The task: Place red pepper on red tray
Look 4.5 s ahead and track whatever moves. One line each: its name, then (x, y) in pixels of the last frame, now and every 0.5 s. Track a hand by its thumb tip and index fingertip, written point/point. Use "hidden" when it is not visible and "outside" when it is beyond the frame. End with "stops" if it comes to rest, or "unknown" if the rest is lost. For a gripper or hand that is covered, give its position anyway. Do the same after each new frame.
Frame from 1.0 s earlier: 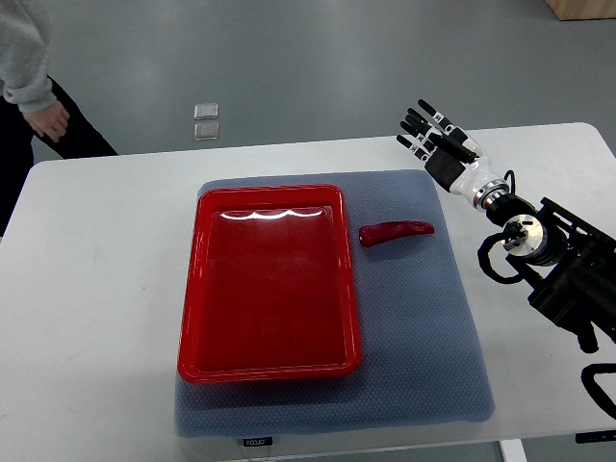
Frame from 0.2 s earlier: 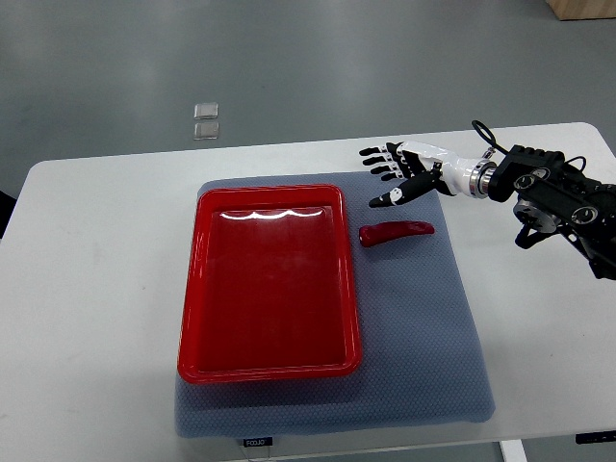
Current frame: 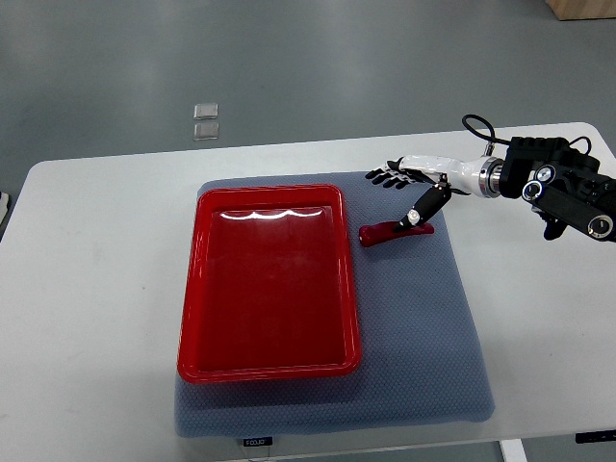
red pepper: (395, 232) (395, 232) (395, 232) (397, 233) (409, 185) (343, 154) (271, 216) (295, 244) stops
black and white robot hand: (397, 228)/(367, 176) (399, 240)/(366, 188) (392, 246)/(362, 205) (394, 244)/(373, 226) (408, 196)/(387, 179) (343, 165)/(320, 148) (270, 223)/(250, 210) (292, 251)/(269, 241) (265, 216)/(229, 153) (272, 131)/(275, 67)

